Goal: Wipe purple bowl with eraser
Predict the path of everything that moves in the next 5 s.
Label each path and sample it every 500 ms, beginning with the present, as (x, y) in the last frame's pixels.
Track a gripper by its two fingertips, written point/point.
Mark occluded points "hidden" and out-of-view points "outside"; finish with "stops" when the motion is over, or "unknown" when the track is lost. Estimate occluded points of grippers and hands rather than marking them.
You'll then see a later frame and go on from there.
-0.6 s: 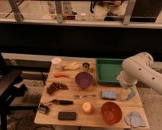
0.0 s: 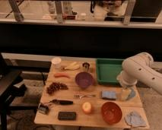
robot's right gripper: (123, 97)/(118, 79) (123, 97)/(118, 79) (123, 97)/(118, 79) (123, 98)/(118, 79) (122, 105)/(115, 84) (119, 111)/(112, 90) (114, 115)/(107, 93) (111, 119)/(103, 96) (106, 123)/(98, 100) (98, 126)/(91, 103) (92, 128)/(86, 106)

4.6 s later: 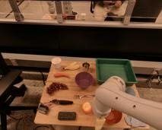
robot's right gripper: (98, 127)/(91, 103) outside/(85, 107) outside/(80, 108) outside/(76, 108) (77, 128)/(73, 107) (74, 128)/(70, 106) (72, 127)/(69, 106) (70, 127)/(67, 106) (70, 126)/(67, 106) stops

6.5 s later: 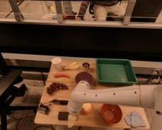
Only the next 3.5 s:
black rectangular eraser: (67, 116) (67, 116) (67, 116) (67, 116) (67, 116) (67, 116) (67, 116) (69, 109)
robot's right gripper: (69, 125)/(68, 106) (69, 125)/(68, 106) (69, 125)/(68, 106) (69, 125)/(67, 106) (69, 126)/(67, 107) (69, 124)/(68, 110) (69, 115)/(69, 114) (71, 108)/(71, 106)

